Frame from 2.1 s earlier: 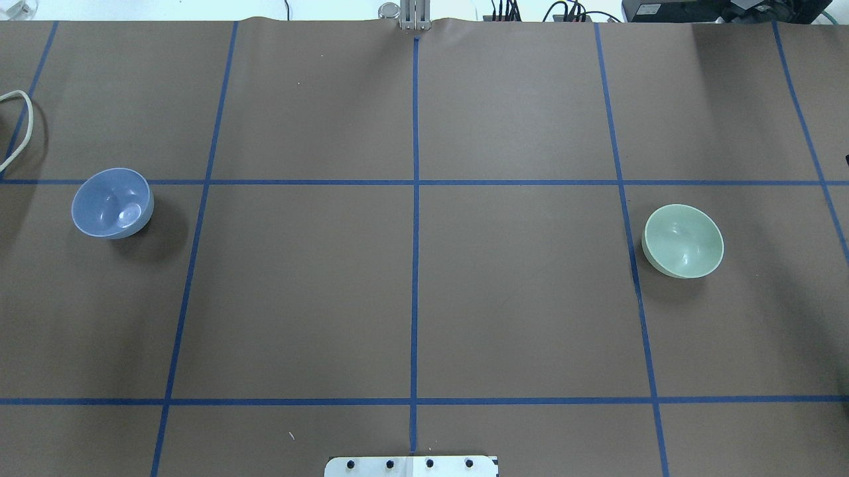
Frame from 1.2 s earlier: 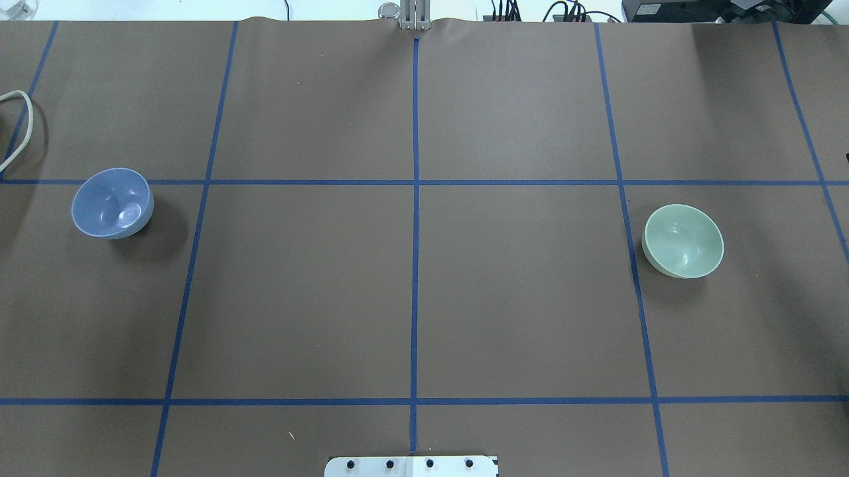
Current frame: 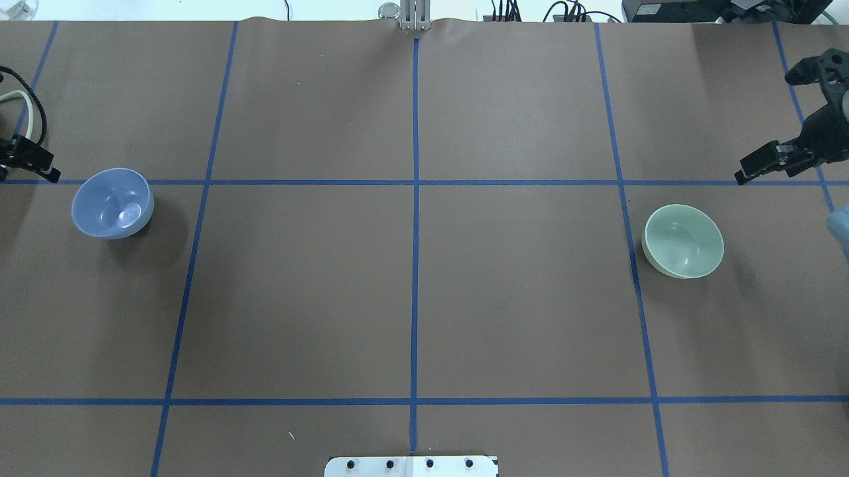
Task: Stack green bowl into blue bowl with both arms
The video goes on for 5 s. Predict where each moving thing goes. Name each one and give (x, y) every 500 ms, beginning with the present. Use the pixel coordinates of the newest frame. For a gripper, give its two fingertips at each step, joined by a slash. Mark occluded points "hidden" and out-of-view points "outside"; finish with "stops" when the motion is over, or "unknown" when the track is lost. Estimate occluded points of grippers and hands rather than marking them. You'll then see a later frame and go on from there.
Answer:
blue bowl: (113, 204) (113, 204) (113, 204) (113, 204) (113, 204) (116, 204) (130, 198) (171, 176) (252, 173) (332, 188) (384, 209)
green bowl: (682, 241) (682, 241) (682, 241) (682, 241) (682, 241) (682, 241) (682, 241) (677, 239) (672, 221) (648, 179) (589, 160)
robot's left gripper: (6, 177)/(54, 179) (41, 185)/(86, 186) (49, 191)/(92, 192) (62, 203)/(96, 204) (72, 209)/(94, 210) (82, 209)/(88, 210) (98, 203)/(100, 203) (135, 184)/(137, 183) (220, 189)/(222, 188) (297, 203)/(299, 203) (348, 222)/(351, 221)
robot's right gripper: (741, 179)/(787, 171) (720, 188)/(757, 180) (710, 204)/(744, 195) (696, 227)/(729, 216) (694, 232)/(722, 222) (702, 232)/(712, 228) (707, 233)/(709, 232) (702, 231)/(704, 230) (699, 212)/(700, 211) (677, 173)/(679, 172) (625, 156)/(627, 156)

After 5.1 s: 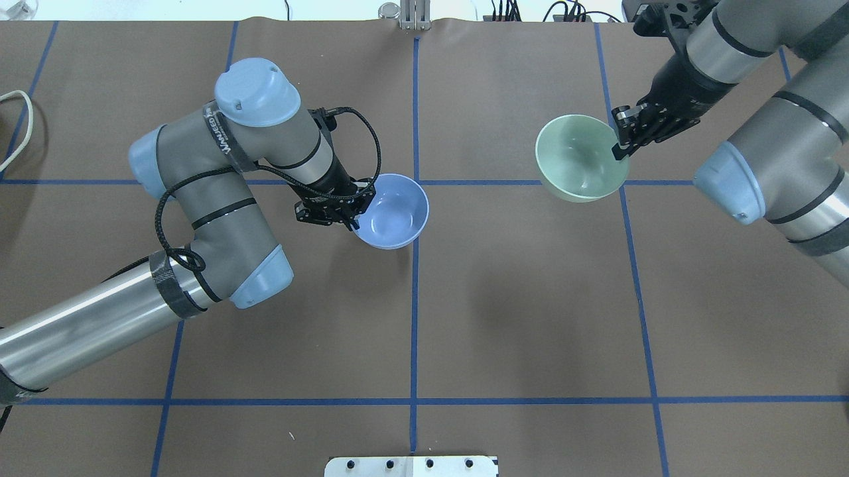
blue bowl: (390, 212) (406, 224) stops
green bowl: (582, 158) (526, 160) (483, 168) (449, 174) (431, 193) (414, 213) (409, 221) stops
robot's left gripper: (352, 224)/(354, 224) (369, 236)/(371, 236) (373, 238)/(383, 234) (339, 211)/(376, 200) (267, 174)/(303, 165) (217, 160)/(252, 152) (207, 158)/(241, 151) stops
robot's right gripper: (616, 156)/(618, 156) (563, 161)/(566, 161) (522, 167)/(524, 167) (490, 175)/(492, 174) (464, 188)/(467, 187) (451, 207)/(453, 207) (445, 215)/(447, 214) stops

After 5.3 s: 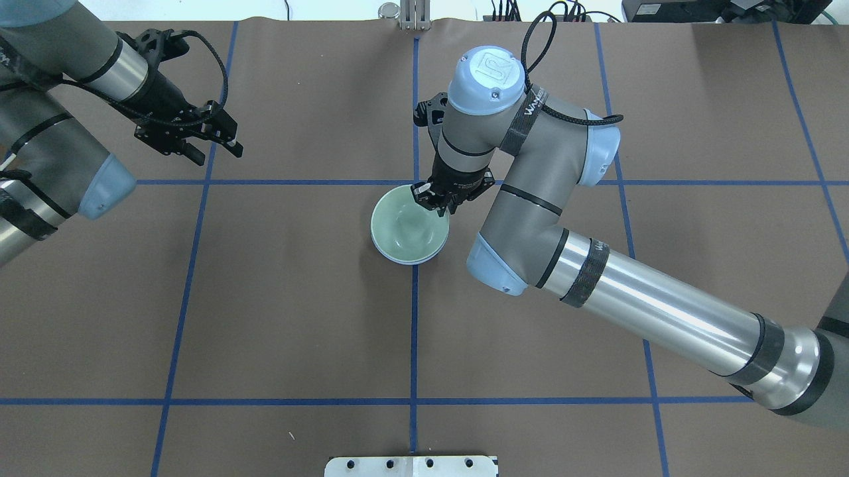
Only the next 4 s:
robot's left gripper: (205, 161)/(239, 153) (200, 154)/(235, 147) (165, 117)/(202, 108) (64, 95)/(104, 94) outside outside outside outside outside
robot's right gripper: (443, 213)/(449, 212) (429, 200)/(464, 192) (489, 138)/(539, 130) (639, 117)/(690, 105) (808, 144)/outside outside outside outside outside

